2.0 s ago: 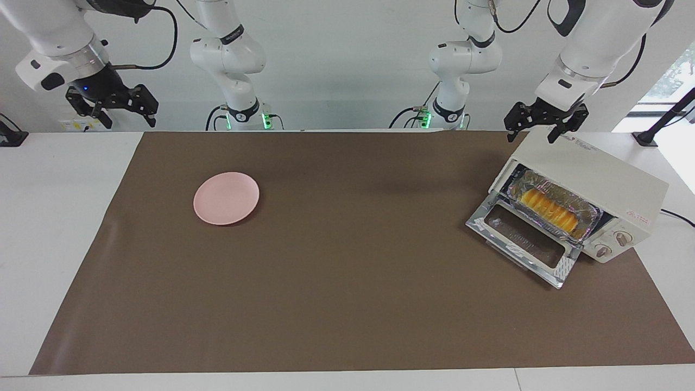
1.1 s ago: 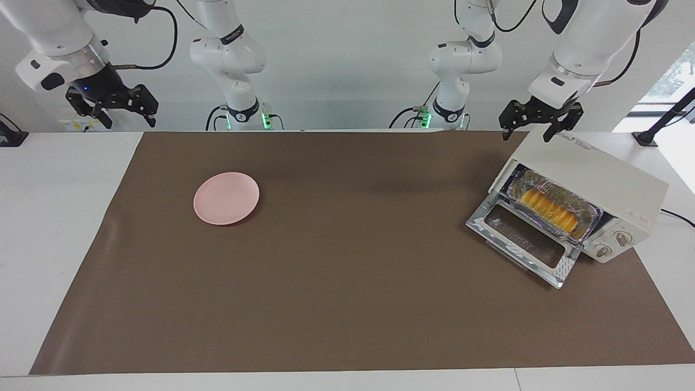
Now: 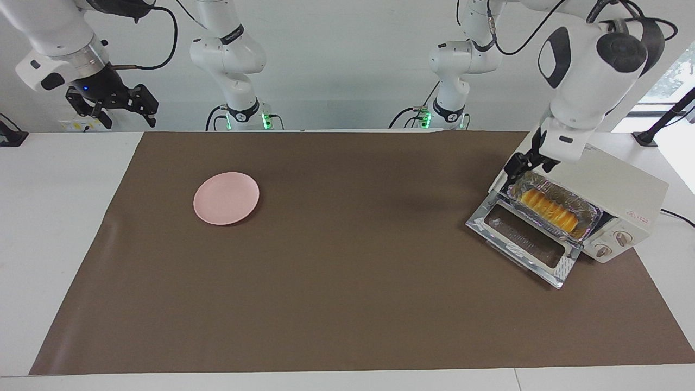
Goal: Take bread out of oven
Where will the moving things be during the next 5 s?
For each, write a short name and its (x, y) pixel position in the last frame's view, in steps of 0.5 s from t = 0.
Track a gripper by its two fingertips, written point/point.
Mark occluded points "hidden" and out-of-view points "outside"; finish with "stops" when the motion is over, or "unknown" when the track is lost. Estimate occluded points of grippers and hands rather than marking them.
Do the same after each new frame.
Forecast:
foil tray: (551, 206) (551, 206) (551, 206) (551, 206) (551, 206) (550, 207) (547, 214) (519, 221) (412, 215) (350, 215) (346, 227)
yellow ridged bread: (549, 211) (549, 211) (549, 211) (549, 211) (549, 211) (548, 212) (542, 217) (509, 224) (404, 218) (345, 218) (343, 231)
robot's left gripper: (514, 181)/(546, 170) (533, 234)/(559, 217) (527, 244)/(550, 227) (533, 234)/(558, 215) (530, 237)/(555, 218) (534, 241)/(555, 224) (533, 235)/(538, 232) (507, 232)/(508, 231) (374, 215)/(375, 215) (322, 226)/(323, 226) (323, 233)/(325, 233)

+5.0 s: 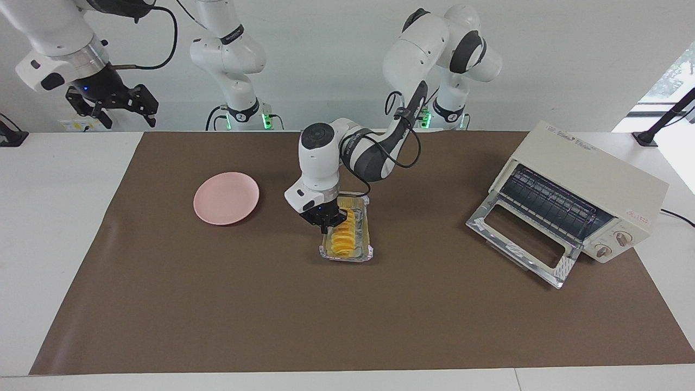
foil tray: (346, 227) (347, 227) (347, 227) (347, 227) (347, 227) (347, 227) (347, 227) (347, 227) (347, 227) (347, 227) (321, 231)
yellow ridged bread: (343, 231) (344, 232) (345, 232) (345, 232) (345, 232) (345, 232) (345, 232) (345, 232) (345, 232) (345, 232) (319, 236)
robot's left gripper: (323, 233)/(324, 233) (340, 242)/(364, 242) (465, 218)/(502, 213) (519, 170)/(557, 167) (502, 138)/(539, 136) stops
robot's right gripper: (111, 125)/(151, 124) (111, 125)/(151, 124) (111, 125)/(152, 124) (115, 126)/(156, 124) (188, 151)/(226, 150) (255, 184)/(289, 185) (299, 215)/(331, 214) (304, 234)/(334, 233) (308, 239)/(334, 236) (322, 239)/(325, 238) (318, 234)/(318, 234)

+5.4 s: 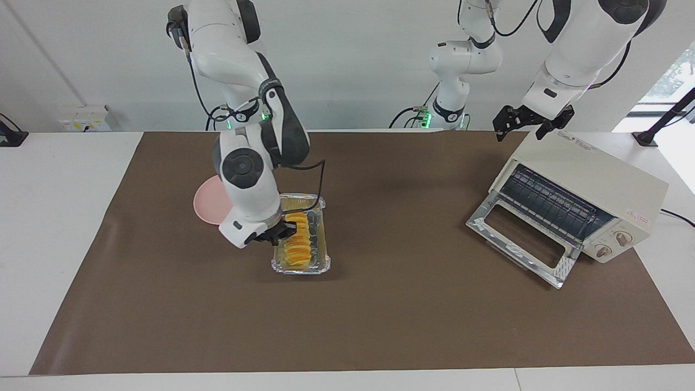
foil tray: (301, 234) (243, 258) (229, 268) stops
yellow ridged bread: (298, 239) (242, 263) (230, 274) (229, 275) (229, 275) (229, 275) (229, 275) (231, 274) (229, 261) (221, 229) (221, 202)
robot's right gripper: (276, 242)/(277, 242) (215, 268)/(215, 268) (204, 278)/(205, 278) (198, 280)/(211, 278) (199, 272)/(234, 265) (209, 277)/(243, 270) (213, 279)/(244, 273) (226, 278)/(233, 277) (225, 267)/(228, 266) (216, 234)/(219, 234) (217, 199)/(219, 199)

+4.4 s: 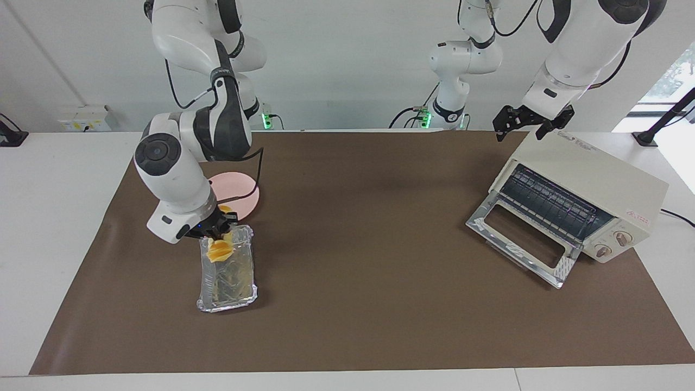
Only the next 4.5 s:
yellow ridged bread: (220, 234) (221, 206) (227, 191) (229, 192) (233, 193) stops
robot's right gripper: (217, 239)/(220, 239) (216, 203)/(219, 202) (226, 192)/(228, 191) (229, 193)/(231, 193) (224, 194)/(236, 192) (208, 192)/(239, 187) (187, 190)/(221, 186) (169, 171)/(206, 167) (150, 136)/(189, 132) (140, 135)/(180, 133)

